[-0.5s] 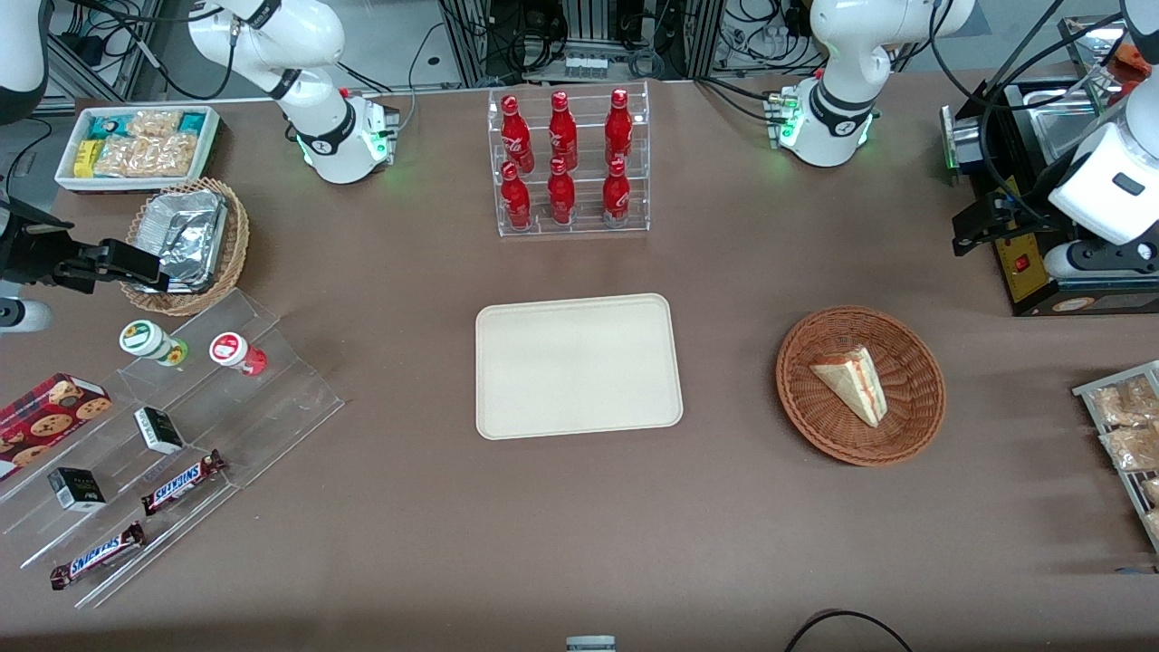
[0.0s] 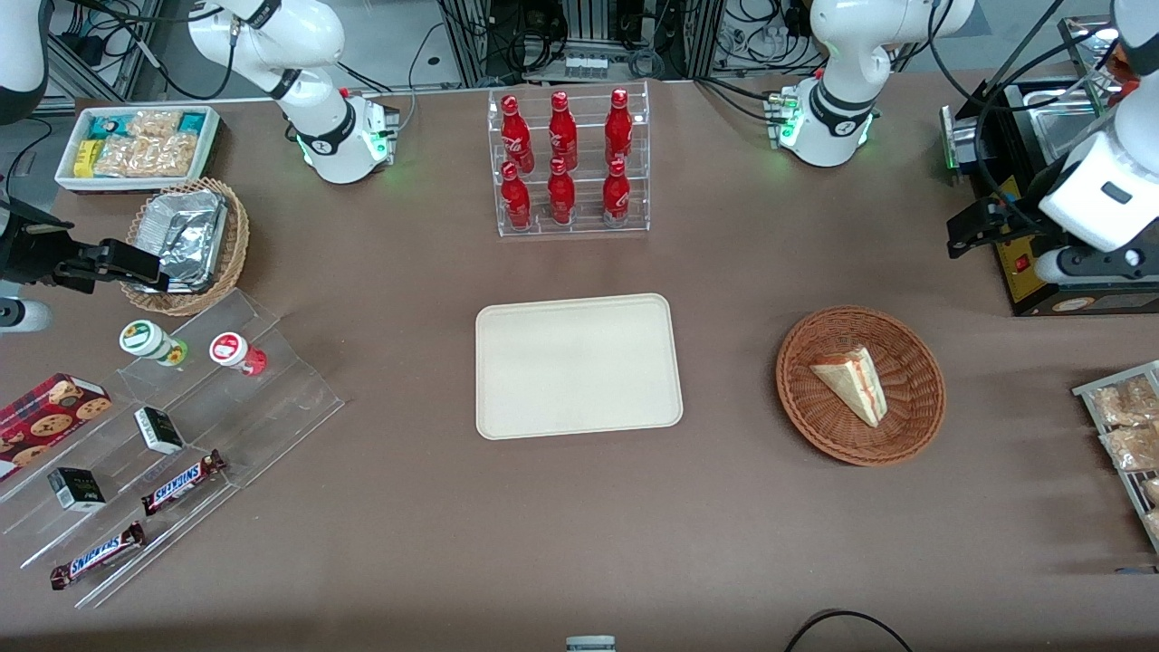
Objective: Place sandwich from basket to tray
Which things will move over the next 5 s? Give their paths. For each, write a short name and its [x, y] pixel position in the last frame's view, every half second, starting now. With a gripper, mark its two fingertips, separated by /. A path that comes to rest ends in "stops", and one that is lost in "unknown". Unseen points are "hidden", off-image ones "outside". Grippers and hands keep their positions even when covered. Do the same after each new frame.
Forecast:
triangular sandwich: [855, 384] [855, 384] [855, 384] [855, 384] [855, 384] [855, 384] [855, 384] [857, 385] [823, 369] [729, 341] [647, 333]
gripper: [953, 252]/[1029, 250] [905, 307]/[967, 297] [883, 338]/[928, 313] [858, 365]/[896, 337] [843, 371]/[880, 344] [837, 373]/[873, 347] [835, 377]/[862, 358] [844, 374]/[855, 366] [821, 343]/[833, 338] [711, 307]/[725, 304] [633, 294]/[647, 293]

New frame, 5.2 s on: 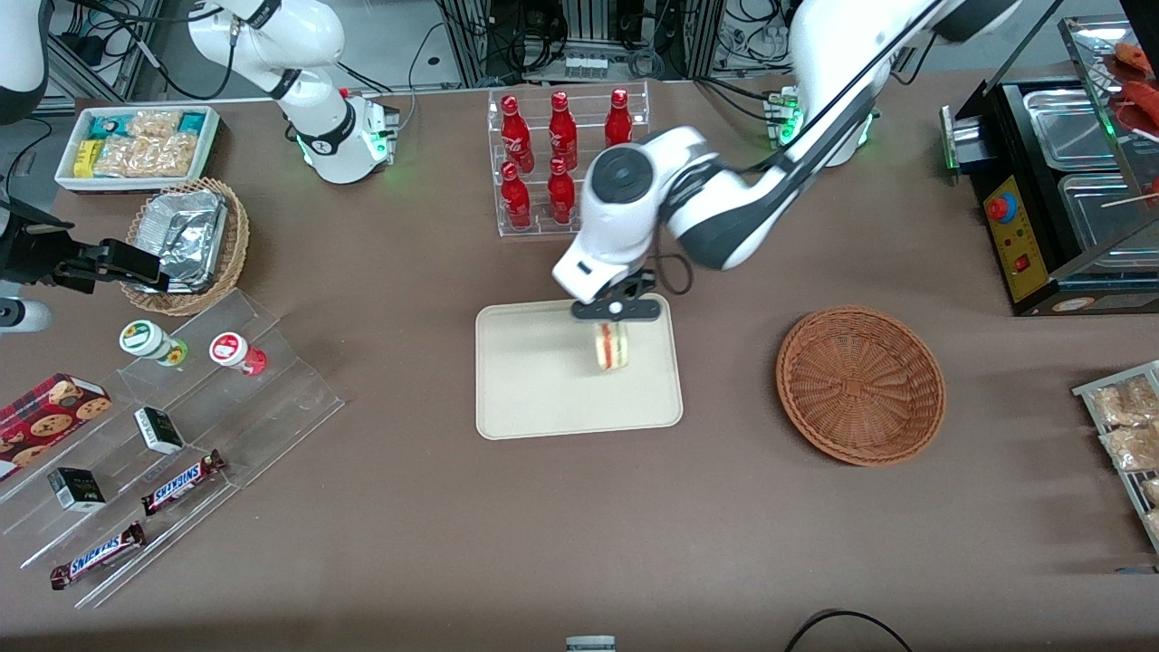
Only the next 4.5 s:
triangular sandwich: [612, 337] [585, 357] [576, 364] stops
gripper: [602, 304]/[615, 303] [579, 332]/[591, 332] [571, 341]/[582, 341] [561, 343]/[594, 343] [583, 346]/[634, 334] [658, 332]/[715, 315] [765, 302]/[828, 287] [845, 259]/[914, 251] [915, 219]/[985, 216] [911, 226]/[982, 225]

